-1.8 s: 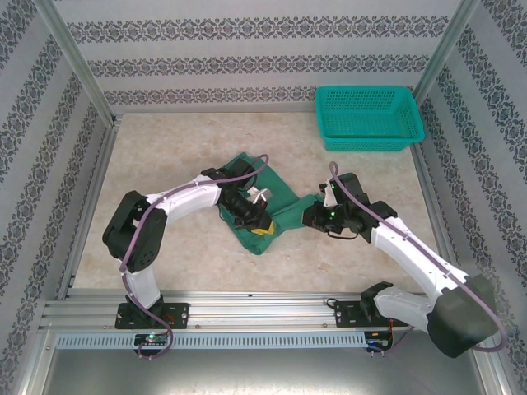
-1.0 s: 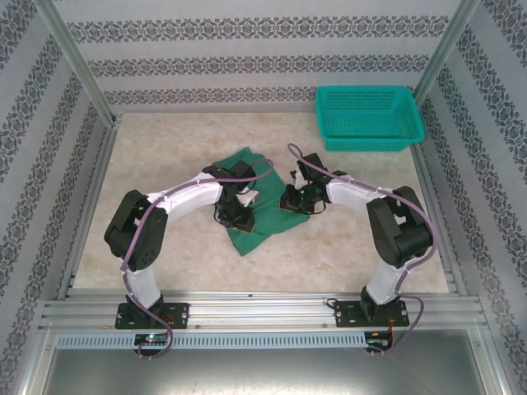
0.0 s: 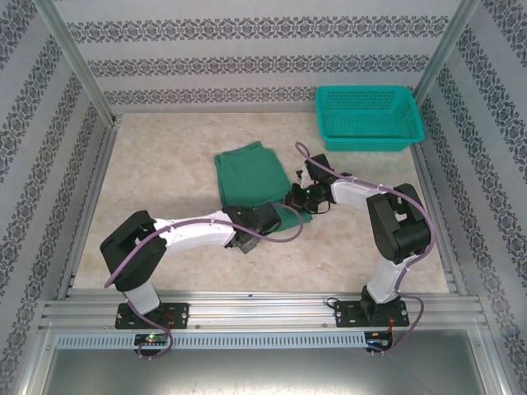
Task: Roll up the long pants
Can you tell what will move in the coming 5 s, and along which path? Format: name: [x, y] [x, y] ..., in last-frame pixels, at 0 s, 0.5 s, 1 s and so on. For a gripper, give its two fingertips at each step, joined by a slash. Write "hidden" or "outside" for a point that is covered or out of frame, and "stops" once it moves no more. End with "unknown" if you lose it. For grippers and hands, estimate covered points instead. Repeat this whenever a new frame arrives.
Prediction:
green long pants: [257, 190] [258, 189] [258, 188] [261, 182] [258, 198] [257, 213] [257, 215] [257, 214] [256, 213] [254, 206] [259, 201]
robot's left gripper: [240, 227]/[247, 237] [256, 233]/[261, 246] [255, 221]/[259, 237] [259, 219]/[259, 219] [256, 237]/[257, 239] [265, 248]/[267, 250] [259, 237]/[260, 237] [258, 236]/[260, 236] [258, 236]/[260, 236] [248, 225]/[253, 228] [249, 230]/[253, 236]
robot's right gripper: [286, 205]/[286, 206] [287, 205]/[287, 205] [287, 205]/[287, 205] [286, 205]/[287, 205] [293, 194]/[305, 200] [303, 185]/[316, 191] [296, 195]/[307, 199] [295, 201]/[296, 201] [282, 213]/[282, 213] [275, 217]/[275, 217] [283, 212]/[283, 212]

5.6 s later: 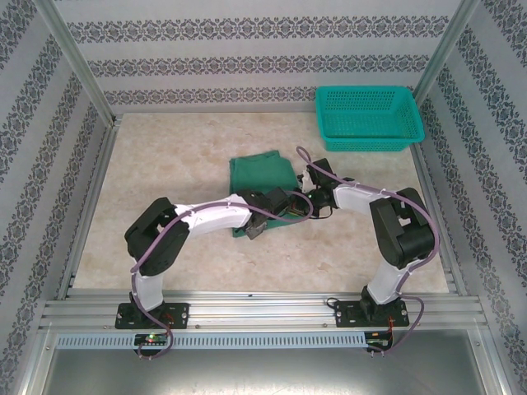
green long pants: [265, 194] [269, 192] [272, 189] [276, 186] [284, 179] [289, 173] [276, 190] [276, 206] [282, 217] [285, 223] [282, 222]
robot's left gripper: [245, 219]/[247, 222] [248, 223]/[254, 232] [269, 226]/[273, 238] [271, 215]/[274, 232] [263, 197]/[267, 214] [268, 196]/[268, 197] [277, 238]/[278, 239] [285, 241]/[285, 242] [289, 248]/[289, 249] [287, 231]/[287, 231] [277, 234]/[277, 234]
robot's right gripper: [287, 210]/[287, 210] [297, 210]/[297, 210] [300, 206]/[301, 206] [300, 205]/[301, 205] [299, 203]/[300, 203] [299, 201]/[299, 202] [298, 210]/[299, 210] [299, 204]/[307, 209] [323, 177]/[332, 183] [326, 179]/[335, 185] [309, 190]/[309, 191]

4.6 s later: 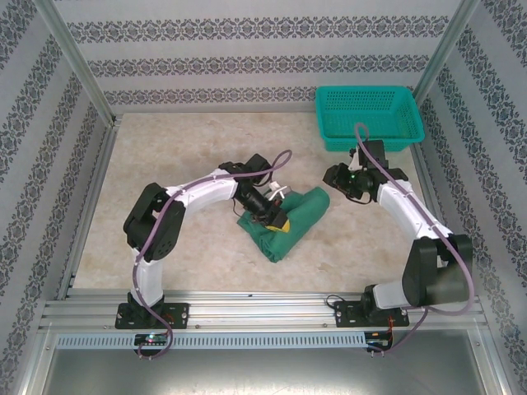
green long pants: [284, 222] [281, 222] [277, 218] [275, 217] [274, 217] [273, 216] [271, 213] [270, 210] [272, 213] [275, 217] [268, 215]
robot's left gripper: [286, 231]/[287, 231] [276, 234]/[277, 234] [271, 233]/[272, 233] [260, 222]/[269, 231] [272, 225]/[280, 241] [286, 220]/[295, 243] [273, 219]/[282, 243] [270, 225]/[271, 228] [278, 231]/[281, 235] [285, 231]/[289, 232] [276, 223]/[279, 222]
robot's right gripper: [326, 179]/[335, 185] [308, 192]/[308, 192] [297, 202]/[297, 202] [291, 196]/[292, 196] [291, 196]/[291, 196] [291, 196]/[291, 196] [290, 196]/[291, 196] [290, 196]/[290, 196] [317, 183]/[322, 186] [322, 186]/[328, 189] [299, 192]/[317, 200]

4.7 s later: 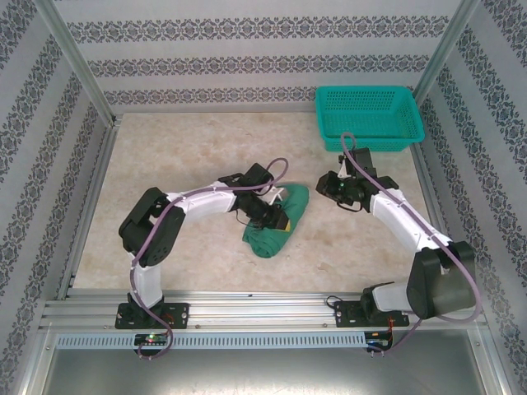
green long pants: [276, 219] [264, 213] [258, 212] [256, 215] [252, 212] [246, 209] [242, 207] [244, 205] [255, 207] [286, 170] [324, 109]
robot's left gripper: [283, 230]/[287, 230] [268, 217]/[271, 215] [266, 217]/[267, 214] [261, 220]/[262, 217] [256, 217]/[257, 214] [251, 213]/[251, 210] [249, 211]/[249, 208] [247, 209]/[252, 204] [232, 183]/[241, 181] [237, 198]/[244, 196] [242, 202]/[248, 199]
robot's right gripper: [319, 187]/[325, 190] [290, 197]/[309, 205] [274, 191]/[293, 198] [260, 201]/[279, 207] [250, 201]/[267, 207] [238, 199]/[254, 204] [238, 201]/[244, 202] [245, 197]/[250, 198] [251, 202]/[257, 203] [295, 147]/[301, 149] [342, 88]/[346, 93]

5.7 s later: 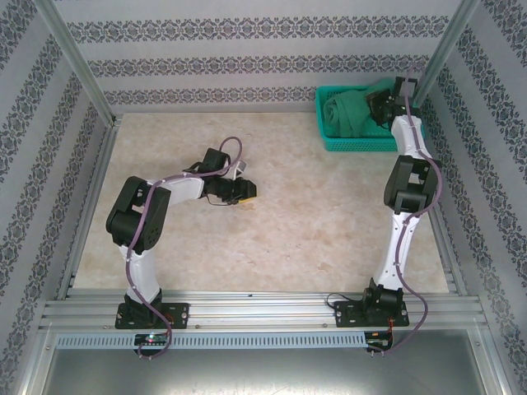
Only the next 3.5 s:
green long pants: [359, 110] [357, 122] [358, 128] stops
robot's left gripper: [253, 198]/[258, 196] [251, 201]/[258, 199] [235, 181]/[245, 179] [166, 170]/[197, 170] [147, 189]/[177, 187] [154, 185]/[183, 184] stops
robot's right gripper: [369, 99]/[370, 105] [370, 107]/[376, 131] [357, 95]/[379, 115] [298, 167]/[328, 164] [305, 177]/[335, 174] [348, 185]/[379, 187] [340, 188]/[368, 187] [336, 181]/[363, 179]

